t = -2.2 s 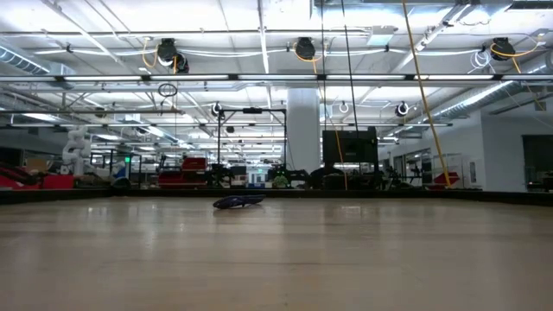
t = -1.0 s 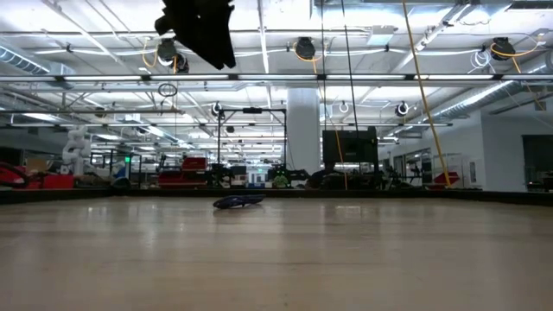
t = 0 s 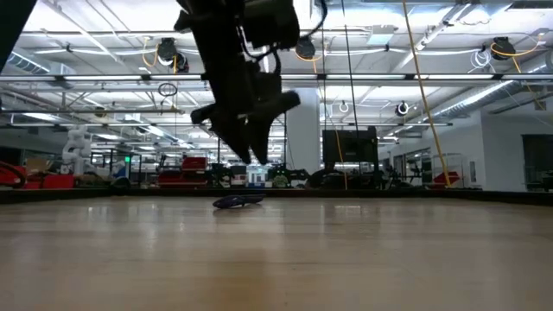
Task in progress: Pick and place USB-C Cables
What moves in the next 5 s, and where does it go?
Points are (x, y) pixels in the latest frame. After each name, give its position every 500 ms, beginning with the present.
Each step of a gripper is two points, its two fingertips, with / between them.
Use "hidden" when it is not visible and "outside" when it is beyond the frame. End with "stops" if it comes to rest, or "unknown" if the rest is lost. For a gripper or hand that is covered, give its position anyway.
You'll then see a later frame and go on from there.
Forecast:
coiled dark purple USB-C cable: (239, 201) (239, 201) (239, 201) (241, 201) (241, 187) (236, 118) (225, 62) hidden hidden hidden hidden
robot's left gripper: (251, 161)/(265, 161) (241, 190)/(255, 193) (242, 200)/(256, 204) (251, 202)/(254, 203) (250, 189)/(252, 189) (251, 123)/(253, 121) (224, 22)/(224, 18) outside outside outside outside

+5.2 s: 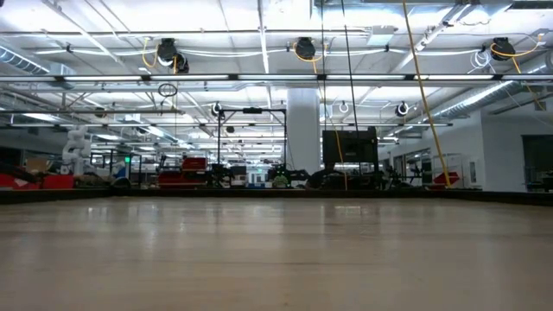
robot's left gripper: outside outside outside outside outside outside outside outside (226, 42)/(226, 42) (236, 72)/(235, 72) (232, 86)/(231, 86)
robot's right gripper: outside outside outside outside outside outside outside outside outside (416, 18)/(416, 18) (428, 33)/(428, 33)

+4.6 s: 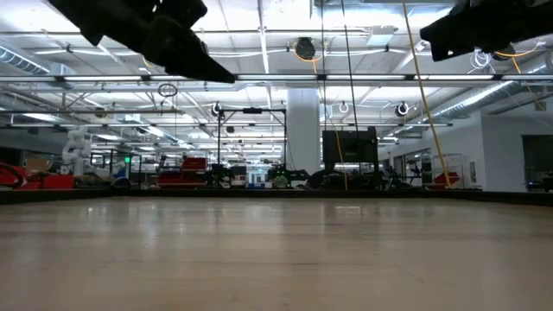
robot's left gripper: (236, 77)/(236, 76) (228, 91)/(228, 91) (215, 105)/(215, 104) (209, 103)/(209, 103) (206, 95)/(206, 95) (198, 87)/(197, 87) (192, 85)/(192, 85) (190, 99)/(190, 99) (178, 103)/(177, 103) (165, 112)/(164, 112) (158, 102)/(158, 102)
robot's right gripper: (420, 25)/(420, 25) (428, 38)/(428, 38) (423, 64)/(423, 64) (424, 79)/(424, 79) (433, 71)/(433, 71) (439, 63)/(439, 63) (435, 72)/(435, 72) (434, 73)/(434, 73) (430, 85)/(430, 85) stops

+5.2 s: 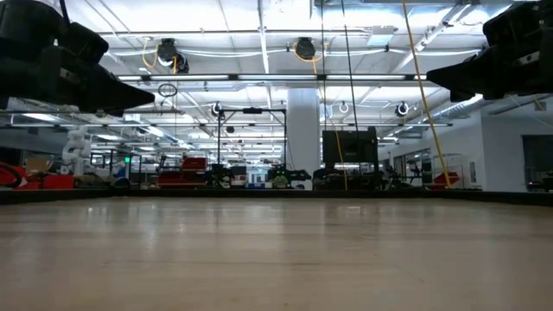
robot's left gripper: (154, 97)/(154, 96) (145, 97)/(145, 97) (138, 97)/(138, 97) (135, 87)/(135, 87) (133, 82)/(133, 82) stops

